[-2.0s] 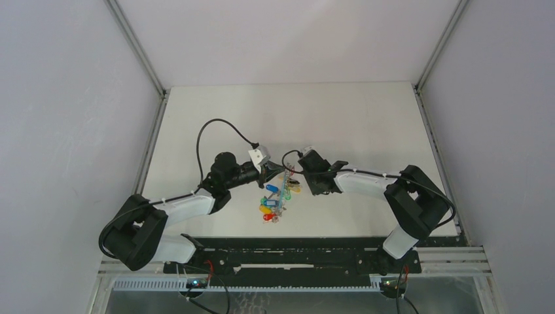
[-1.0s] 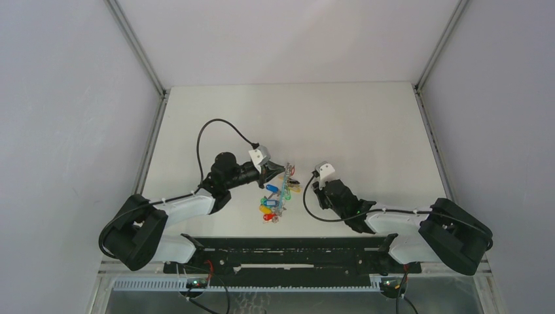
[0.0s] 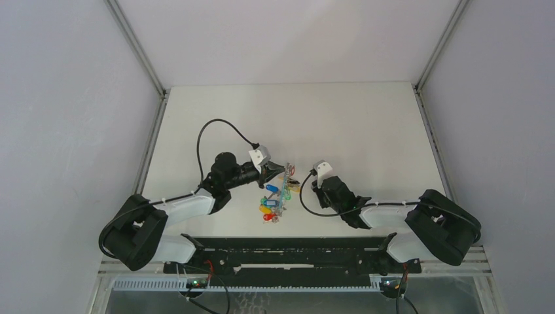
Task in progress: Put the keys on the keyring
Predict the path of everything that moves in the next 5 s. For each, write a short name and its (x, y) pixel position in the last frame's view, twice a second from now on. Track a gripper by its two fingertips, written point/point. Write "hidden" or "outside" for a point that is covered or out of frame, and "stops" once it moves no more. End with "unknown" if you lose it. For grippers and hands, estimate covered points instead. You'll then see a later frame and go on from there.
robot's right gripper: (317, 191)/(319, 189) (317, 190)/(319, 188) (315, 186)/(318, 184) (317, 187)/(318, 186) (317, 186)/(317, 186) (308, 179)/(308, 179) (302, 179)/(302, 179) (299, 177)/(300, 177) (297, 175)/(297, 175) stops

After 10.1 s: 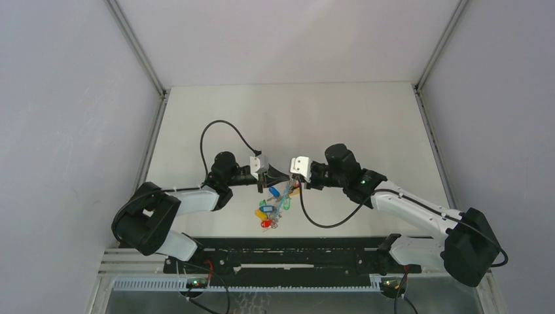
robot's left gripper: (290, 178)/(290, 178) (290, 178)/(290, 178) (291, 176)/(291, 176) (291, 176)/(291, 176) (290, 174)/(290, 174) (286, 164)/(286, 164) (288, 171)/(288, 171) stops

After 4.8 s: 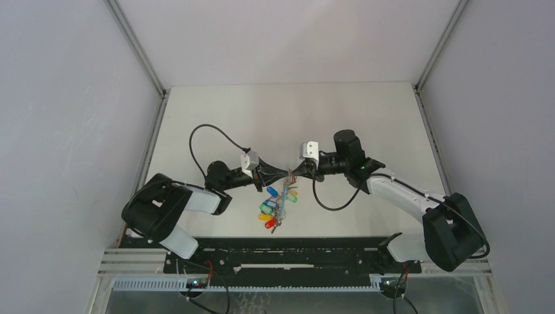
key with black tag: (293, 179) (293, 179) (293, 179) (293, 179) (293, 179) (293, 179) (292, 179) (300, 189) (313, 202) (318, 197) (323, 192)
robot's right gripper: (293, 172)/(293, 172) (293, 173)/(293, 173) (293, 174)/(293, 173) (292, 174)/(292, 174) (292, 175)/(292, 174) (290, 173)/(290, 173) (288, 173)/(288, 173) (298, 176)/(298, 176) (314, 192)/(314, 192) (323, 182)/(323, 182) (315, 179)/(321, 177)

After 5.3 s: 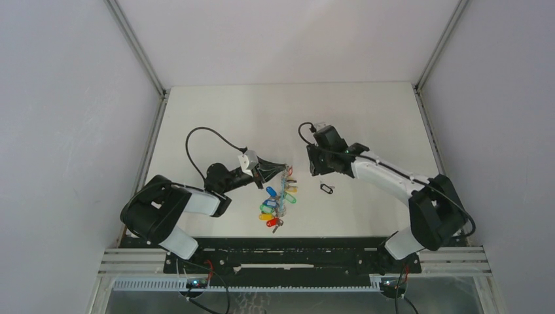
key with black tag: (326, 188) (323, 189) (319, 190) (316, 190) (313, 189) (313, 189) (318, 186) (323, 183) stops
robot's right gripper: (313, 170)/(321, 168) (319, 183)/(330, 180) (320, 189)/(333, 186) (309, 202)/(318, 199) (310, 180)/(319, 176) (309, 183)/(313, 181) (323, 177)/(327, 176) (330, 179)/(333, 181) (324, 165)/(330, 165) (297, 169)/(299, 163) (288, 172)/(288, 168)

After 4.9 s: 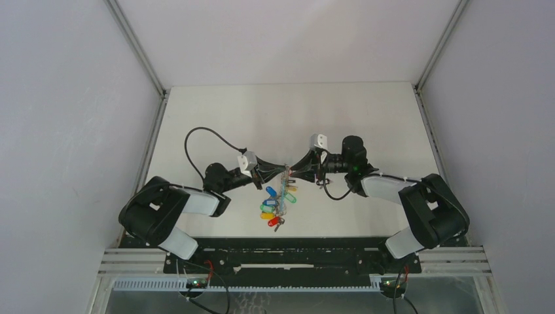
robot's right gripper: (289, 174)/(290, 169) (285, 171)/(285, 168) (285, 169)/(285, 169) (285, 167)/(285, 167) (289, 171)/(289, 170) (288, 172)/(288, 172) (288, 173)/(288, 172) (287, 173)/(287, 173) (295, 169)/(297, 159) (304, 162)/(313, 148) (300, 166)/(308, 150)

